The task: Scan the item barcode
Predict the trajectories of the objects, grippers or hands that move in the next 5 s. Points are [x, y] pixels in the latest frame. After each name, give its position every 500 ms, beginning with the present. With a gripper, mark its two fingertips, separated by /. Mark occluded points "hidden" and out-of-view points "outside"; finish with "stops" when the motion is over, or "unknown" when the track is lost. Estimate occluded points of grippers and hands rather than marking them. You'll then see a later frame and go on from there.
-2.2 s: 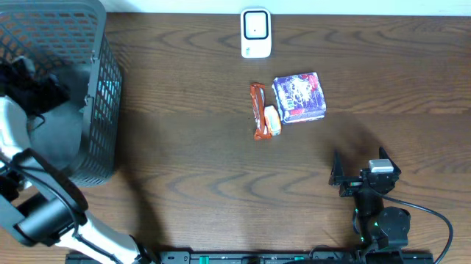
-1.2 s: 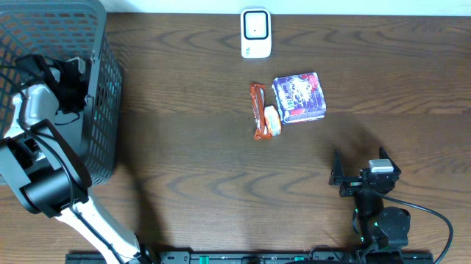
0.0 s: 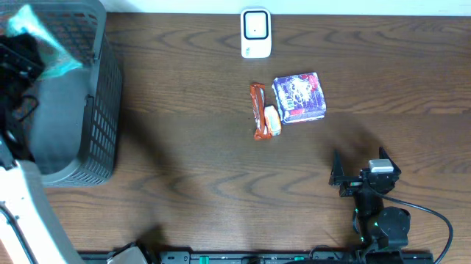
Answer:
teal packet: [43, 45] [162, 43] [241, 89] [254, 96] [266, 101] [271, 101] stops
left gripper: [40, 48]/[41, 62] [156, 34]/[152, 62] [249, 76]/[246, 91] [261, 89]/[255, 97] [271, 100]/[263, 103] [276, 101]/[267, 105] [279, 95]/[267, 101] [268, 84]/[259, 100] [232, 84]/[232, 109] [183, 94]/[184, 109] [160, 100]/[158, 109]

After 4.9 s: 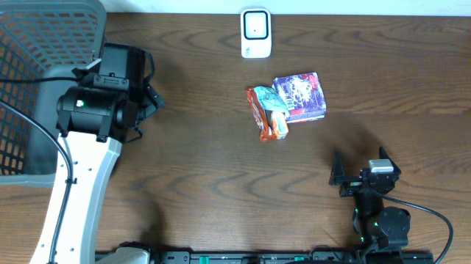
right gripper: [336, 151]/[382, 147] [336, 151]/[382, 147] [336, 151]/[382, 147] [312, 164]/[348, 148] [305, 160]/[331, 147] [302, 152]/[319, 146] [299, 144]/[308, 145] [297, 151]/[305, 151] [294, 158]/[303, 157] [297, 153]/[305, 154] [304, 142]/[311, 144]

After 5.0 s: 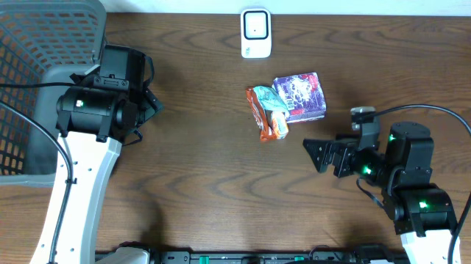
right gripper: [304, 142]/[311, 144] [303, 122]/[310, 125] [303, 103]/[309, 106] [294, 108]/[299, 107] [283, 120]/[287, 113] [284, 118]/[287, 114] [291, 107]/[295, 113] [299, 95]/[303, 111] [313, 92]/[316, 102] [311, 87]/[316, 87] [298, 91]/[308, 92]

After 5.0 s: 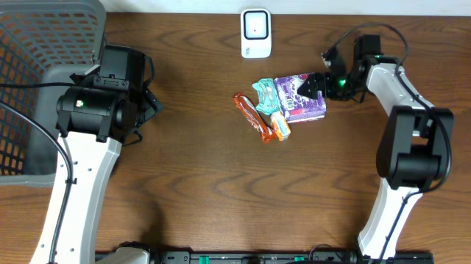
purple and pink square packet: [300, 98] [311, 99] [362, 92] [335, 101] [309, 110] [303, 111] stops
right gripper: [298, 91]/[308, 92] [315, 98]/[321, 99] [353, 93]/[359, 92] [312, 98]/[322, 97] [270, 103]/[286, 103] [272, 101]/[286, 101] [285, 98]/[297, 96] [298, 95]/[307, 92] [300, 88]/[309, 86] [301, 95]/[309, 93] [299, 111]/[308, 109]

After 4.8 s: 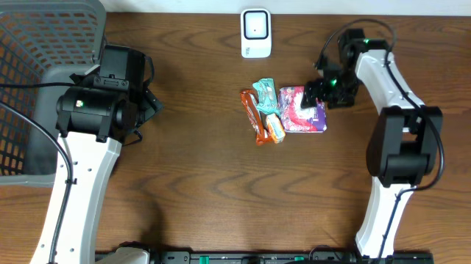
purple and pink square packet: [302, 109] [298, 79] [290, 26] [247, 17] [316, 23] [413, 71] [433, 78] stops
small orange and white tissue pack: [275, 128] [275, 128] [275, 128] [275, 128] [275, 128] [275, 128] [275, 128] [275, 128] [276, 128] [278, 128] [278, 115]
right gripper: [302, 106]/[309, 103] [298, 80]/[305, 80] [296, 29]/[300, 32] [257, 11]/[260, 21] [327, 23]/[331, 28] [421, 48]/[427, 59] [383, 34]/[394, 41] [291, 100]/[300, 99] [267, 124]/[279, 122] [271, 131]/[284, 129] [274, 116]/[282, 116]

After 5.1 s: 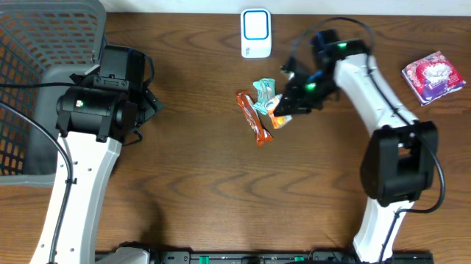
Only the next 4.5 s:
small orange and white tissue pack: [278, 111] [277, 114] [268, 114] [295, 118] [301, 102] [279, 57] [261, 21] hidden hidden [390, 86]
right gripper: [274, 112]/[281, 112] [274, 114]/[280, 113] [266, 116]/[272, 114] [291, 118]/[299, 116] [297, 103]/[305, 101] [273, 62]/[281, 59] [259, 29]/[266, 27] [287, 32]/[293, 35] [330, 51]/[338, 54] [372, 70]/[383, 74]

